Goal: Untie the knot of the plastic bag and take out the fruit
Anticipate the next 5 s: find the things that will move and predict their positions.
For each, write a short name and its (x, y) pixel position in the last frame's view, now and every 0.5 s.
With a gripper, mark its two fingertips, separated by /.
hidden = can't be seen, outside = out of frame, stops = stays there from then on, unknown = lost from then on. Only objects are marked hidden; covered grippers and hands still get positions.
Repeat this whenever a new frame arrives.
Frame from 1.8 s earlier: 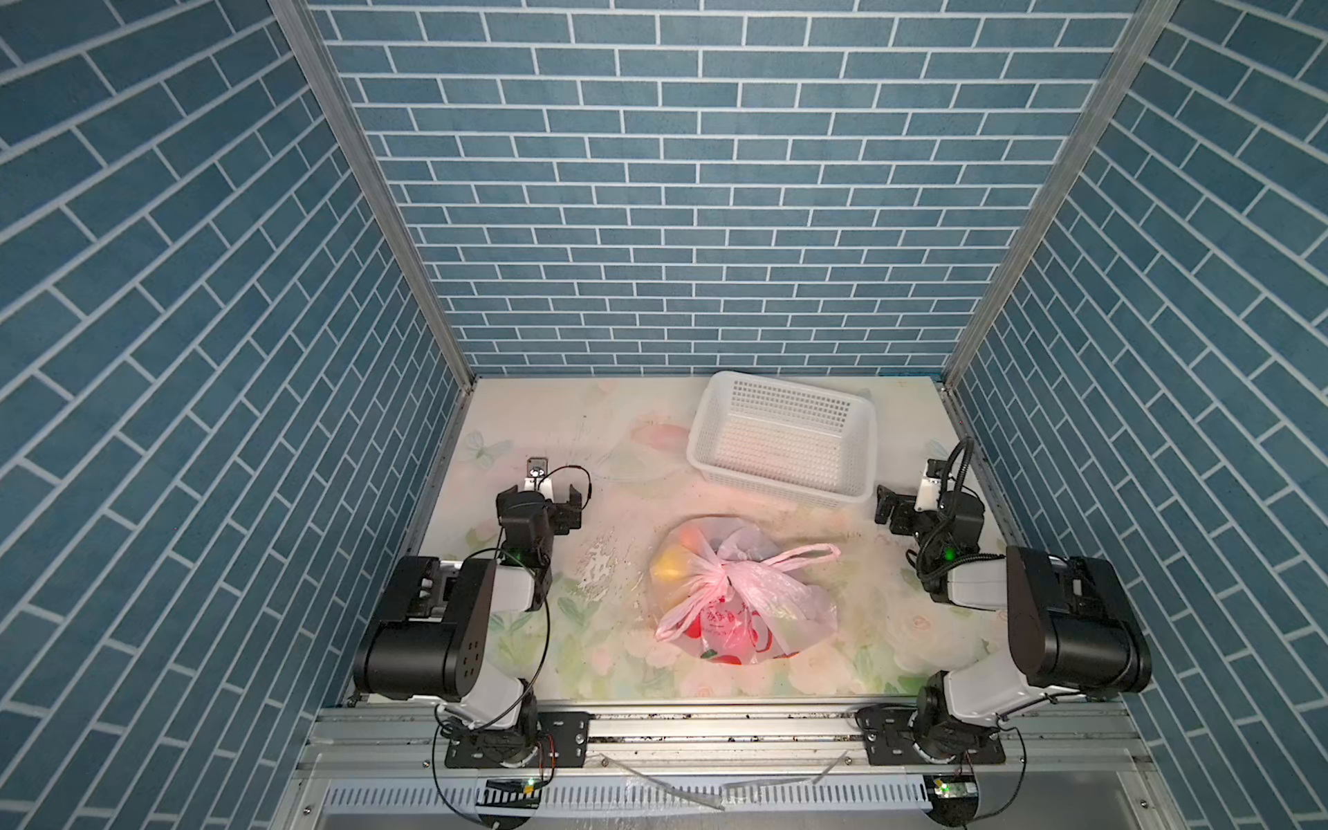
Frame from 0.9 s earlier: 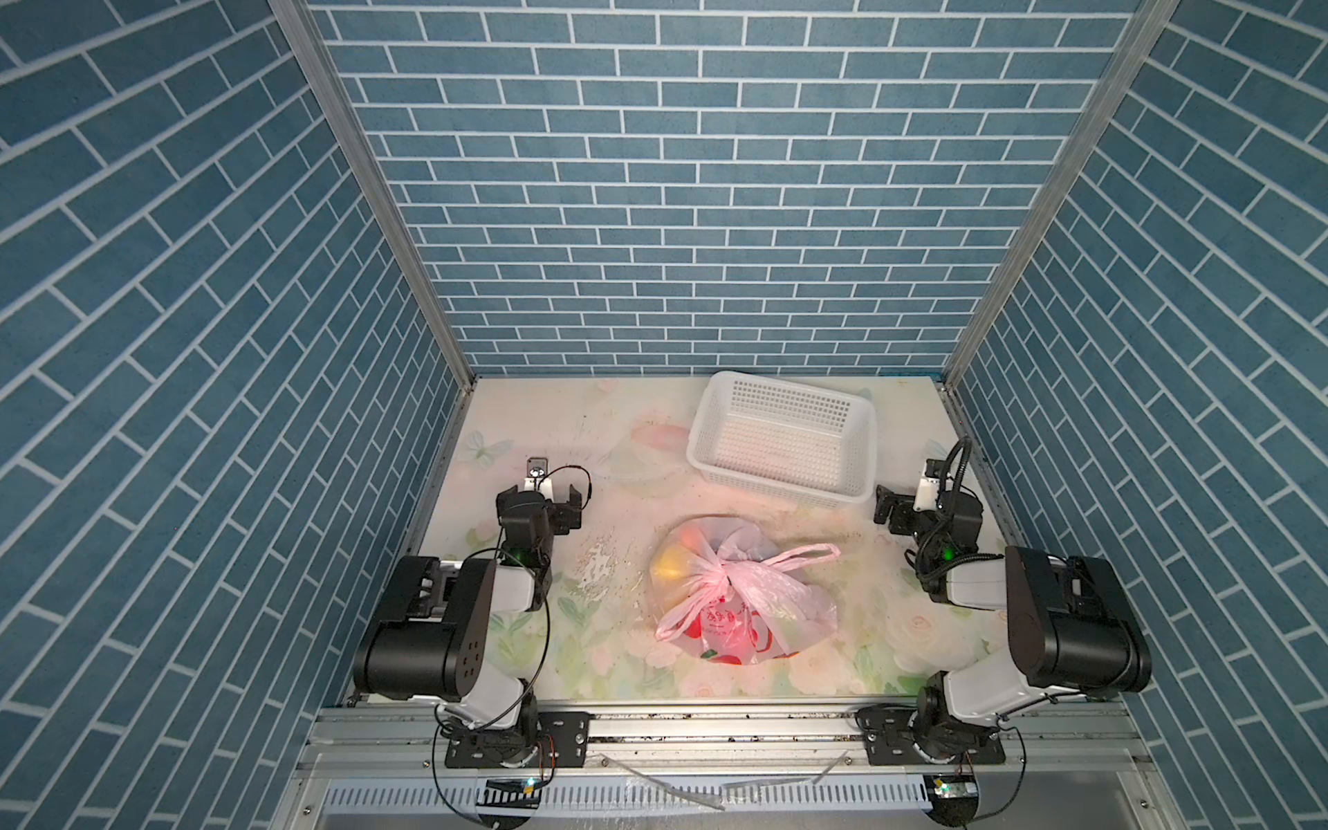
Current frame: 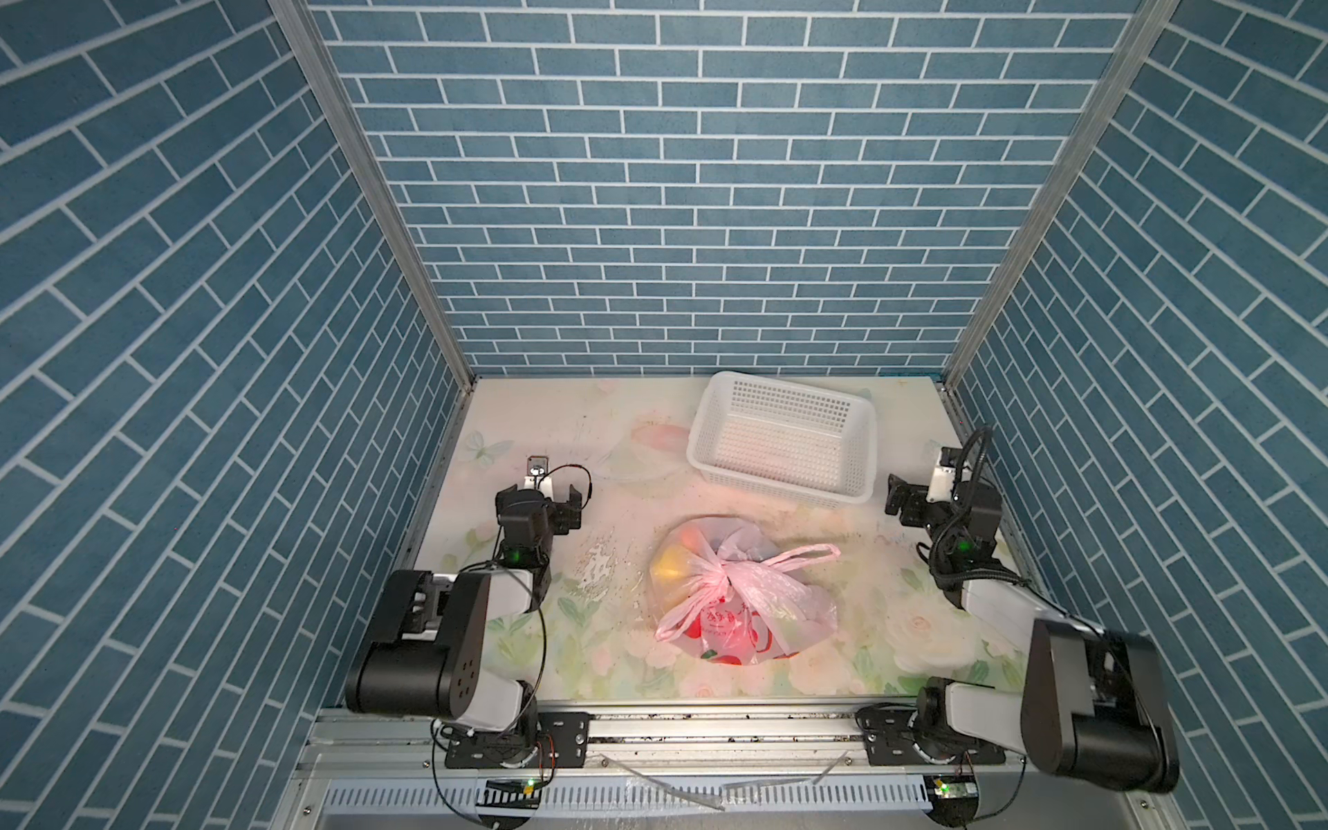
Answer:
white plastic basket: (782, 436) (782, 436) (782, 436) (781, 432) (836, 430) (905, 427) (909, 427) stops
left gripper: (573, 486)/(583, 500) (590, 460)/(593, 493) (620, 478)/(612, 515) (632, 487)/(621, 524) (634, 488)/(623, 526) (635, 488)/(625, 527) (635, 494)/(625, 533) (635, 499)/(625, 539) (635, 505)/(624, 544) stops
right gripper: (890, 477)/(886, 513) (828, 462)/(846, 494) (779, 480)/(803, 501) (768, 486)/(788, 501) (798, 464)/(813, 480) (836, 438)/(847, 454) (816, 459)/(831, 476) (796, 479)/(815, 497) (774, 503)/(797, 522) (744, 539)/(764, 557) (718, 564)/(736, 581)

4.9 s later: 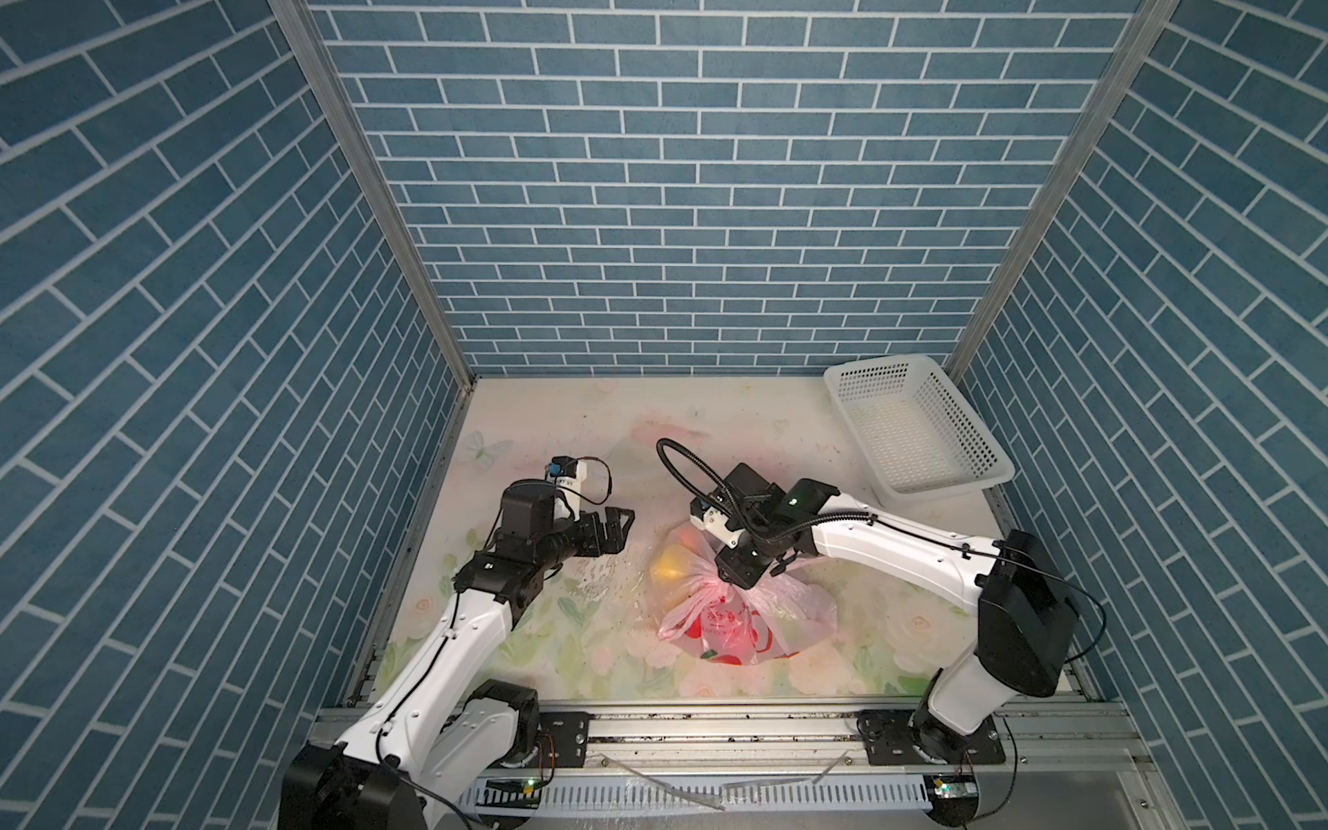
pink plastic bag of fruit: (739, 591) (726, 570) (714, 548) (712, 544) (713, 544) (714, 544) (715, 545) (717, 546) stops
left gripper: (633, 513)/(623, 550) (633, 513)/(623, 551) (633, 514)/(623, 552) (646, 515)/(636, 547) (662, 516)/(652, 540) (678, 517)/(668, 533) (684, 523)/(671, 541) (683, 526)/(669, 544) (678, 527)/(665, 545) (657, 524)/(646, 542) (640, 526)/(632, 549)
right gripper: (720, 569)/(739, 585) (708, 546)/(726, 563) (696, 523)/(714, 540) (699, 519)/(718, 537) (706, 520)/(726, 538) (714, 521)/(735, 539) (714, 519)/(735, 538) (715, 518)/(735, 537) (716, 517)/(735, 537) (756, 505)/(776, 532) (801, 519)/(810, 547)

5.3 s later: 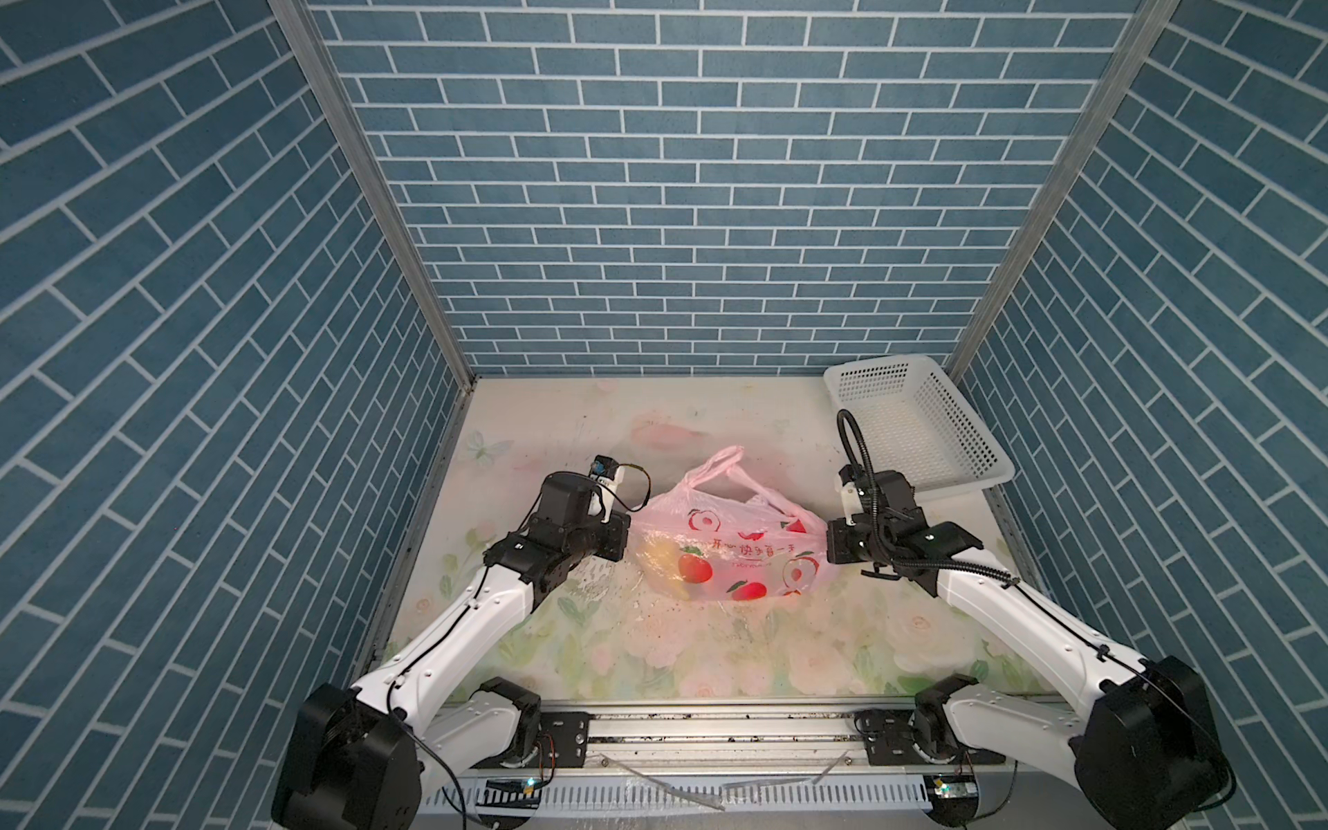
left gripper: (631, 529)/(625, 554) (629, 523)/(625, 548) (629, 517)/(625, 544) (652, 494)/(644, 523) (675, 471)/(663, 502) (693, 447)/(679, 478) (693, 419)/(683, 439) (675, 432)/(667, 452) (646, 484)/(636, 516) (645, 492)/(632, 534) (652, 482)/(635, 528)
right gripper: (828, 531)/(828, 558) (820, 539)/(834, 564) (774, 492)/(793, 513) (779, 490)/(800, 518) (784, 489)/(807, 523) (791, 484)/(814, 524) (801, 468)/(819, 509) (809, 463)/(829, 508) (813, 510)/(839, 553) (796, 518)/(832, 555) (736, 493)/(774, 519)

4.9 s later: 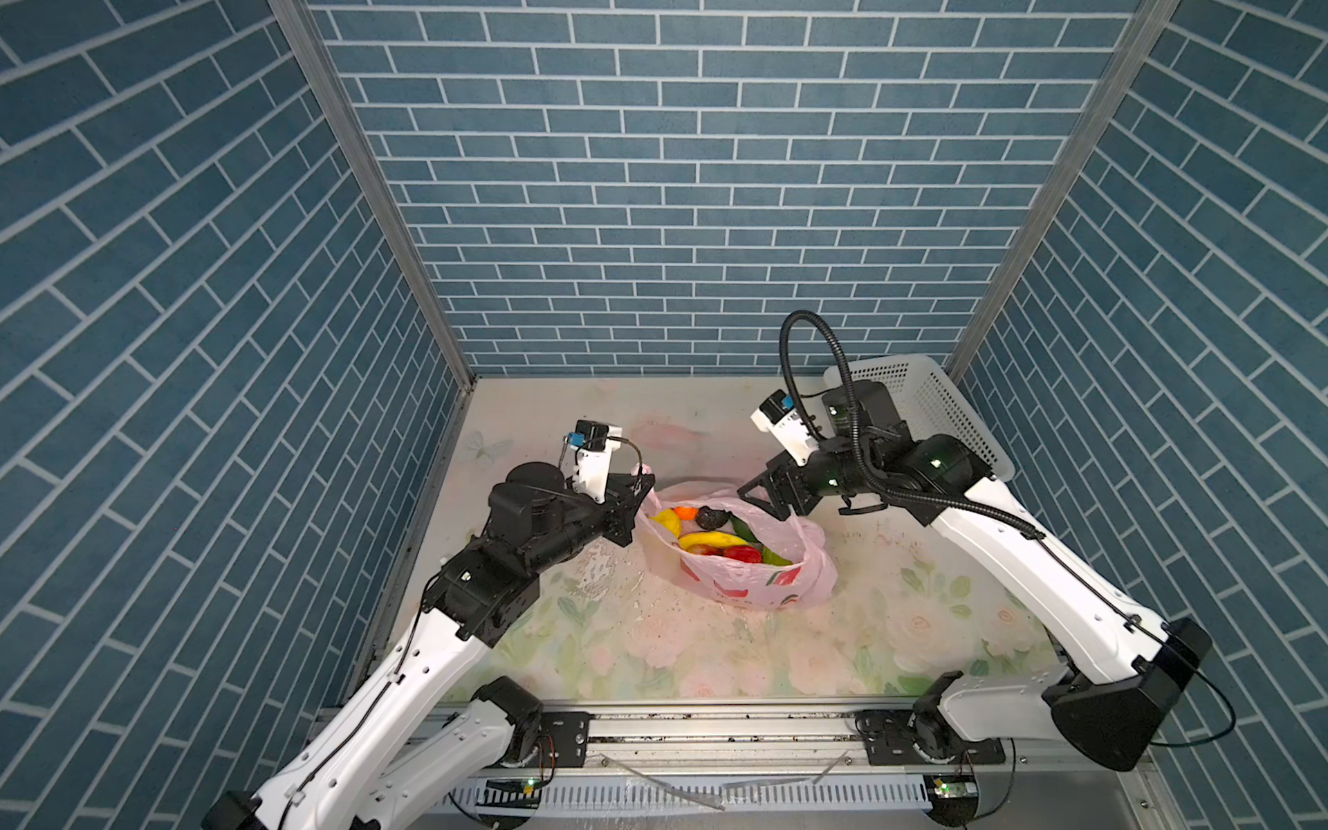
pink plastic bag of fruit: (737, 546) (737, 544) (737, 535) (737, 526) (737, 517) (737, 515) (737, 515) (737, 515) (737, 500) stops
left gripper: (652, 483)/(635, 529) (654, 477)/(637, 523) (662, 478)/(643, 525) (670, 479)/(650, 527) (678, 479)/(656, 529) (687, 456)/(660, 507) (716, 449)/(689, 488) (741, 483)/(718, 508) (722, 500)/(705, 523) (716, 486)/(703, 508) (691, 469)/(681, 489)
right gripper: (741, 492)/(780, 519) (716, 500)/(751, 519) (721, 480)/(750, 501) (726, 460)/(748, 484) (730, 440)/(747, 467) (735, 438)/(751, 465) (737, 438)/(753, 465) (737, 434)/(753, 461) (739, 430)/(755, 456) (741, 436)/(757, 463) (741, 440)/(757, 467)

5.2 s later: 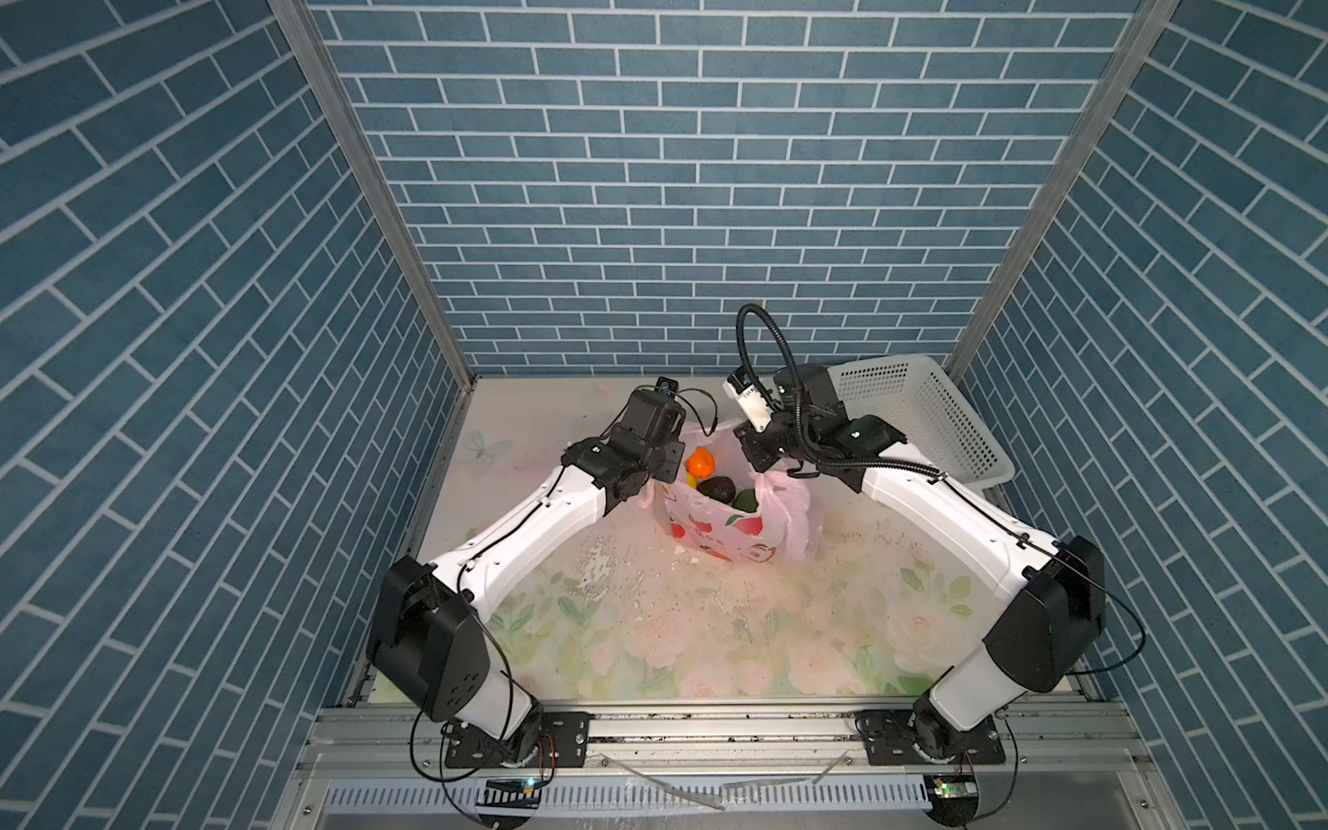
left gripper: (681, 463)/(672, 481) (678, 478)/(670, 499) (675, 494)/(668, 516) (676, 500)/(670, 525) (676, 497)/(670, 522) (671, 499)/(665, 524) (674, 508)/(668, 533) (679, 517)/(673, 542) (683, 517)/(678, 542) stops
right gripper: (741, 442)/(757, 469) (745, 456)/(769, 482) (749, 469)/(781, 494) (745, 475)/(780, 506) (705, 479)/(742, 506) (724, 506)/(748, 533) (760, 514)/(777, 544) (786, 513)/(800, 546) (757, 503)/(777, 534) (728, 490)/(743, 511) (745, 459)/(754, 485)

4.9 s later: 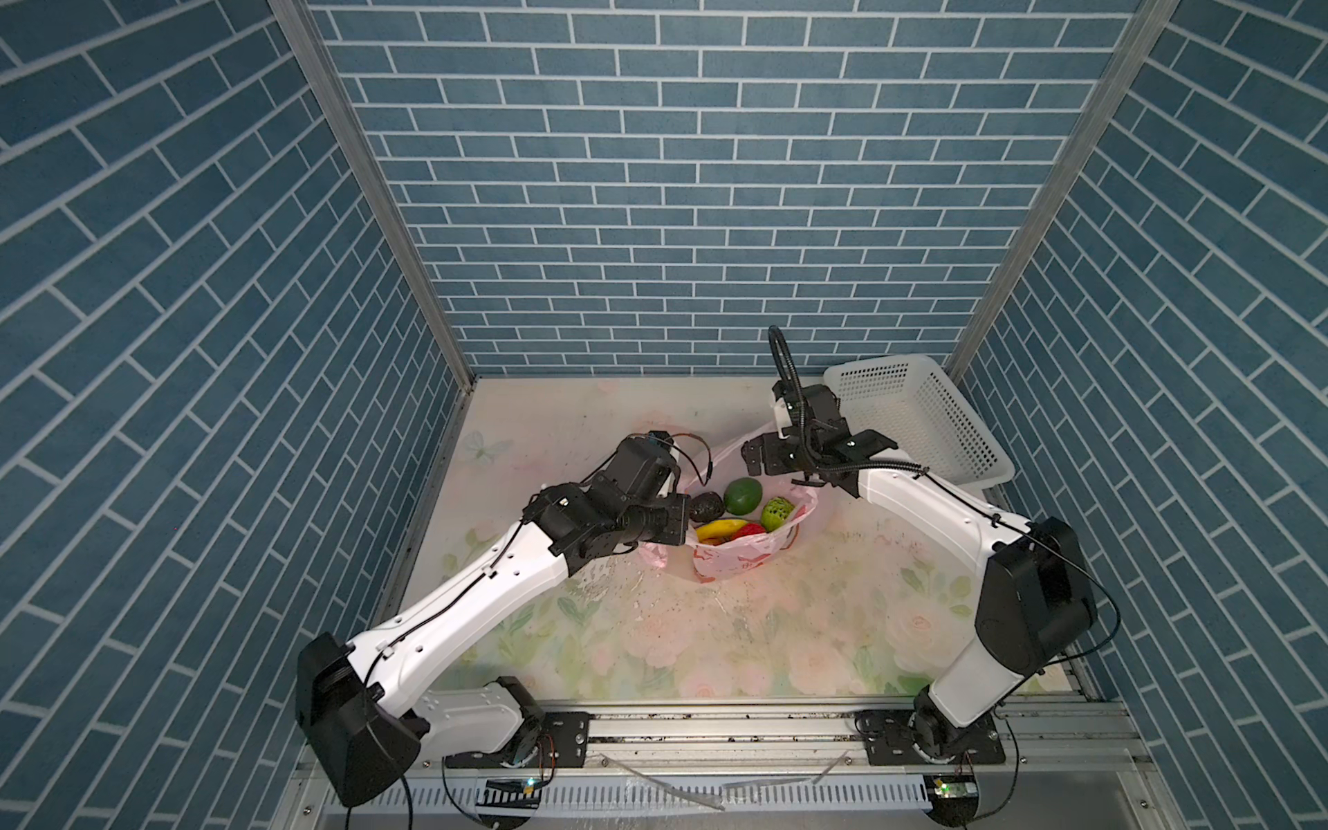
pink plastic bag of fruit: (733, 510) (735, 515) (739, 531) (743, 542) (747, 542) (747, 523) (755, 542) (744, 559) (747, 558) (756, 568) (757, 565)
left gripper: (687, 519)/(683, 544) (695, 519)/(691, 544) (697, 523)/(693, 548) (703, 531)/(697, 556) (699, 544)/(693, 569) (703, 542)/(697, 566) (707, 536)/(701, 559) (700, 553)/(693, 578) (710, 569)/(702, 594) (714, 584)/(706, 609) (724, 580)/(716, 603)
right gripper: (743, 448)/(751, 473) (751, 504)/(768, 531) (786, 554)/(799, 581) (759, 587)/(776, 618) (733, 525)/(747, 552) (726, 525)/(741, 552) (732, 587)/(749, 612) (727, 603)/(743, 628) (743, 579)/(750, 606) (768, 592)/(772, 620) (747, 562)/(751, 589)

